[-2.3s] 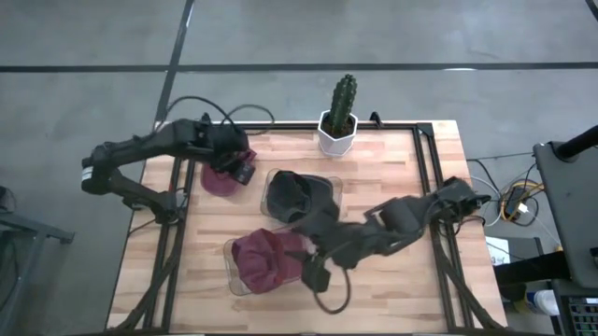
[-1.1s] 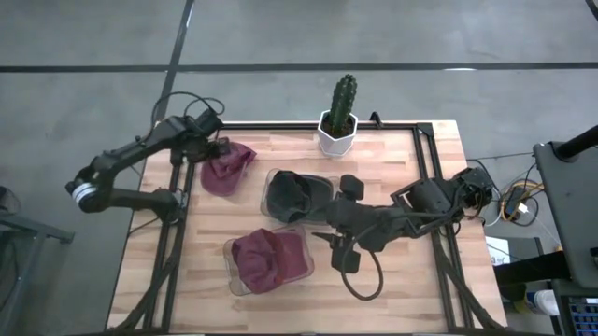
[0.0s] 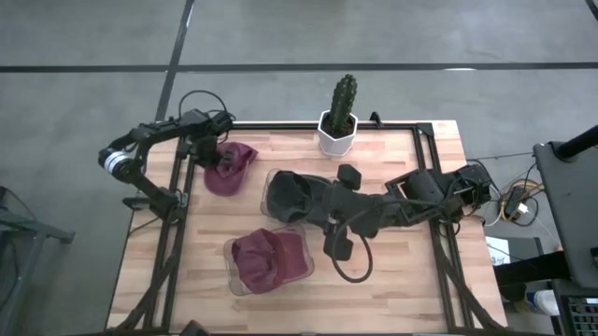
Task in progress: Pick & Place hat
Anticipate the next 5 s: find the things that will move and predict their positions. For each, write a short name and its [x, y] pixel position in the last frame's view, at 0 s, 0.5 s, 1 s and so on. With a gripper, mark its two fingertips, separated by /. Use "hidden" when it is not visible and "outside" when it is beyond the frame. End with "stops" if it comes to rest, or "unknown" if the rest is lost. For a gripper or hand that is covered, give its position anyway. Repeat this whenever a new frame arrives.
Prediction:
maroon cap: [229, 168] [228, 153] [222, 120] [228, 101] [244, 95] [259, 89] [267, 90] [273, 98] [290, 115] [299, 146] [279, 229]
robot's left gripper: [205, 165]/[211, 165] [210, 154]/[210, 154] [204, 131]/[204, 131] [203, 107]/[203, 107] [221, 100]/[221, 100] [243, 101]/[243, 101] [261, 111]/[261, 111] [262, 112]/[262, 112] [264, 130]/[265, 133] [234, 122]/[231, 128] [211, 110]/[206, 116]
robot's right gripper: [309, 220]/[313, 201] [307, 217]/[312, 198] [307, 192]/[316, 174] [299, 174]/[309, 157] [288, 140]/[301, 124] [284, 117]/[297, 101] [288, 113]/[296, 104] [291, 112]/[292, 112] [317, 86]/[317, 86] [322, 142]/[322, 142] [298, 223]/[298, 222]

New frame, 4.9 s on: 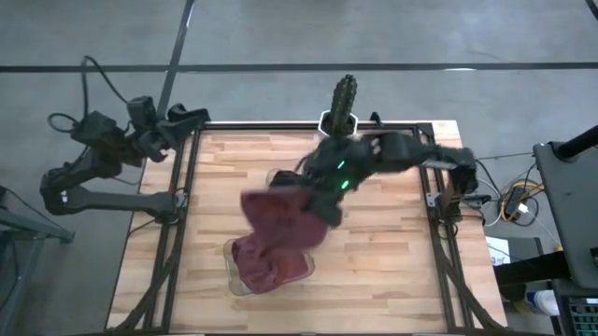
maroon cap: [283, 219] [263, 266] [267, 264] [271, 262] stops
robot's left gripper: [212, 111]/[207, 117] [213, 112]/[208, 118] [213, 112]/[207, 117] [213, 112]/[207, 117] [219, 114]/[214, 119] [230, 131]/[231, 135] [246, 151]/[246, 151] [254, 170]/[254, 170] [239, 176]/[239, 176] [237, 184]/[237, 184] [237, 188]/[237, 188]
robot's right gripper: [304, 206]/[304, 206] [278, 255]/[278, 255] [277, 264]/[277, 263] [277, 260]/[279, 258] [284, 256]/[290, 245] [286, 231]/[287, 229] [289, 215]/[289, 215] [331, 200]/[331, 200] [358, 202]/[358, 202] [368, 200]/[368, 200] [370, 210]/[370, 210]

